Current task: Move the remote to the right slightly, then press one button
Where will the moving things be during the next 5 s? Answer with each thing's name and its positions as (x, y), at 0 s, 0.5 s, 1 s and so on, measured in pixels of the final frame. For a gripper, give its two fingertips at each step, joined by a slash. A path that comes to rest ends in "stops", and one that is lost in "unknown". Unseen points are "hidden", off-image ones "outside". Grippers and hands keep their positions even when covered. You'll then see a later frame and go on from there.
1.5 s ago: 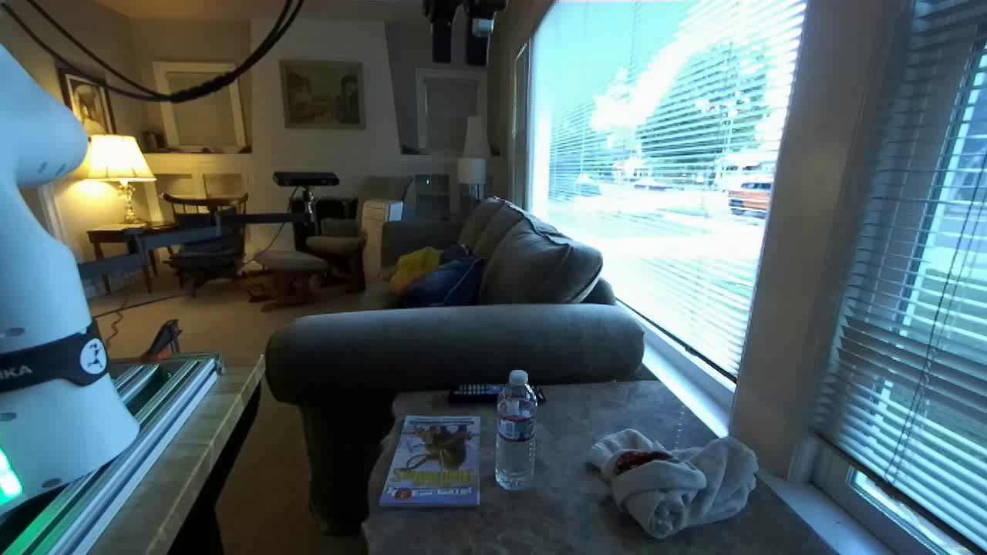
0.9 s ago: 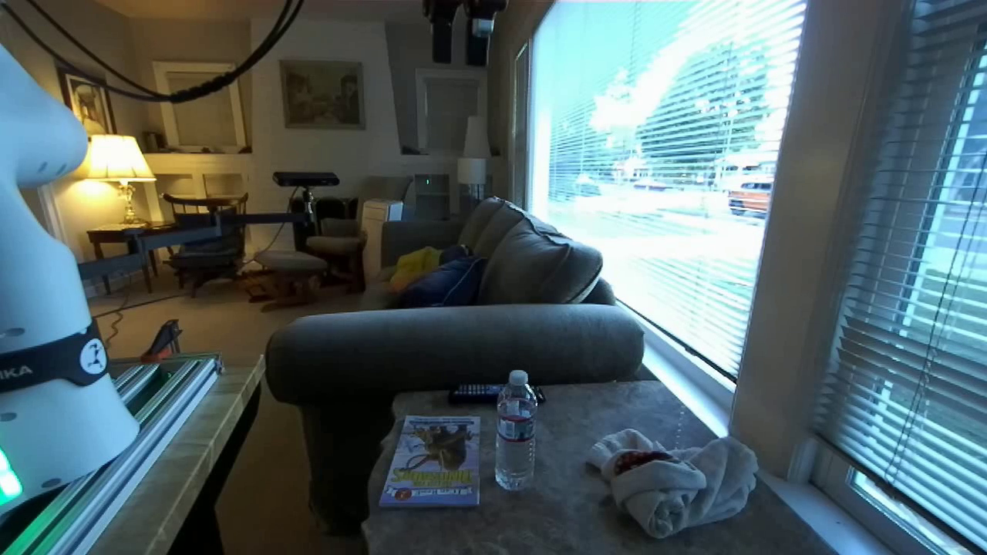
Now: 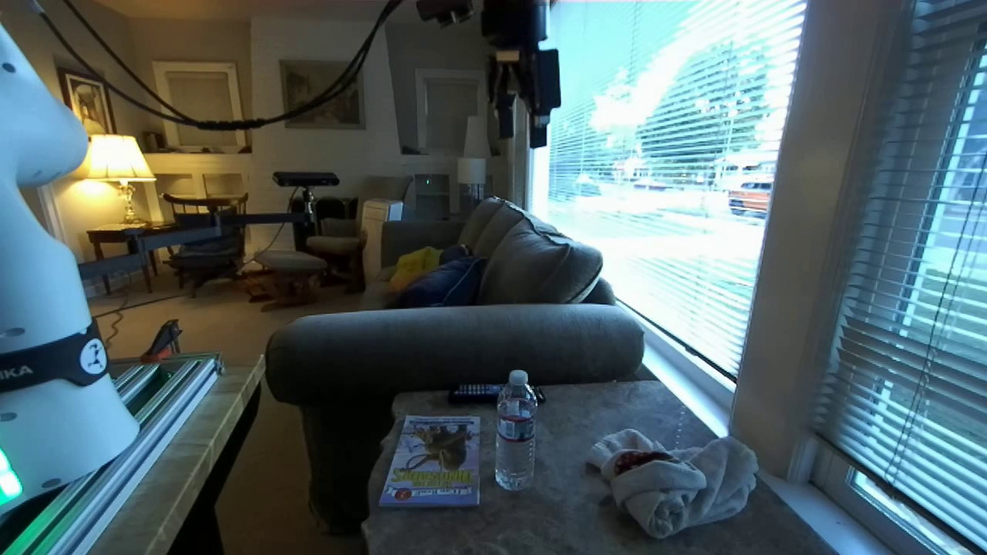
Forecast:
gripper: (540, 147)/(510, 139) (539, 188)/(509, 178) (527, 204)/(495, 193) (467, 263)/(436, 250) (466, 303)/(441, 289) (458, 314)/(434, 300) (455, 331)/(445, 315) (466, 350)/(463, 332) (478, 368)/(479, 349) (482, 373)/(477, 355) (481, 379)/(475, 361)

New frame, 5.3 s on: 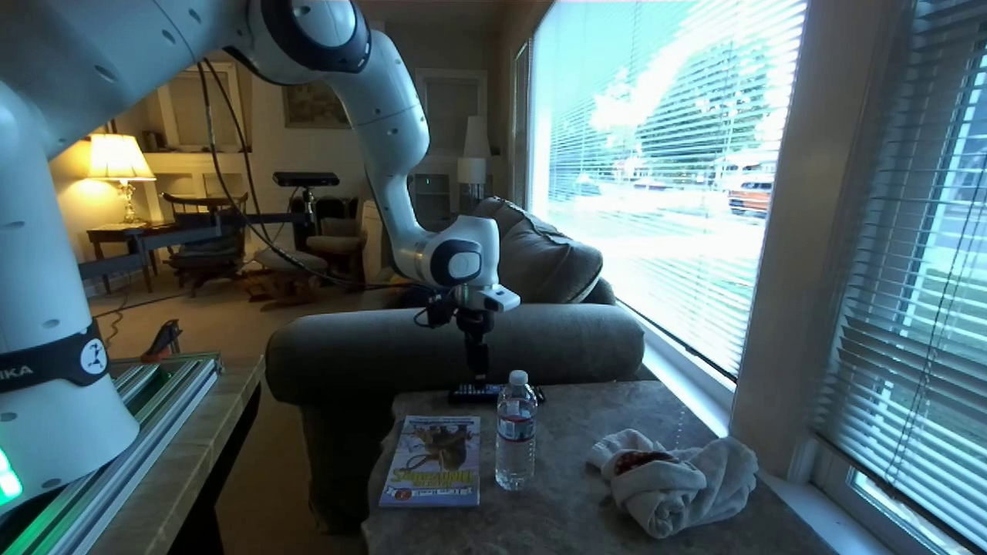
black remote control: (497, 395) (497, 395) (497, 395) (497, 395) (497, 392) (497, 391) (498, 406) (500, 412) (501, 404) (492, 409) (481, 421)
gripper: (480, 386)/(473, 368) (485, 392)/(478, 372) (488, 396)/(481, 376) (489, 399)/(483, 384) (489, 400)/(484, 388) (489, 395)/(483, 383) (487, 411)/(482, 398) (495, 421)/(490, 406) (495, 412)/(489, 397) (487, 415)/(482, 400) (474, 430)/(470, 414)

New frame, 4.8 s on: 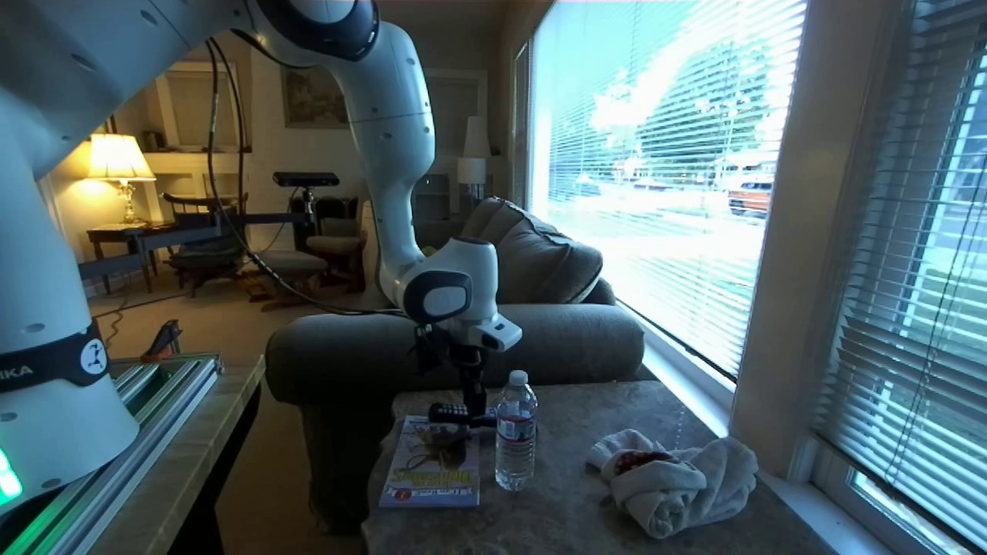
black remote control: (481, 416) (481, 427) (481, 438) stops
gripper: (475, 424)/(471, 409) (474, 440)/(469, 422) (474, 438)/(465, 413) (475, 425)/(471, 413) (480, 418)/(479, 418) stops

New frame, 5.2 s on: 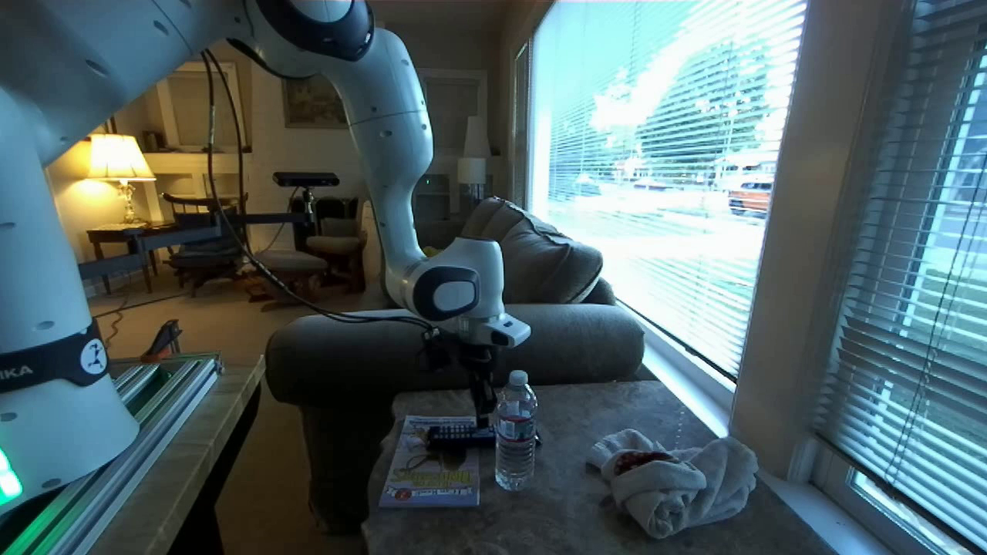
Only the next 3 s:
gripper: (484, 425)/(484, 425) (484, 425)/(484, 425) (486, 426)/(486, 426) (487, 424)/(487, 424) (494, 406)/(494, 405) (496, 360)/(496, 360) (487, 332)/(485, 327)

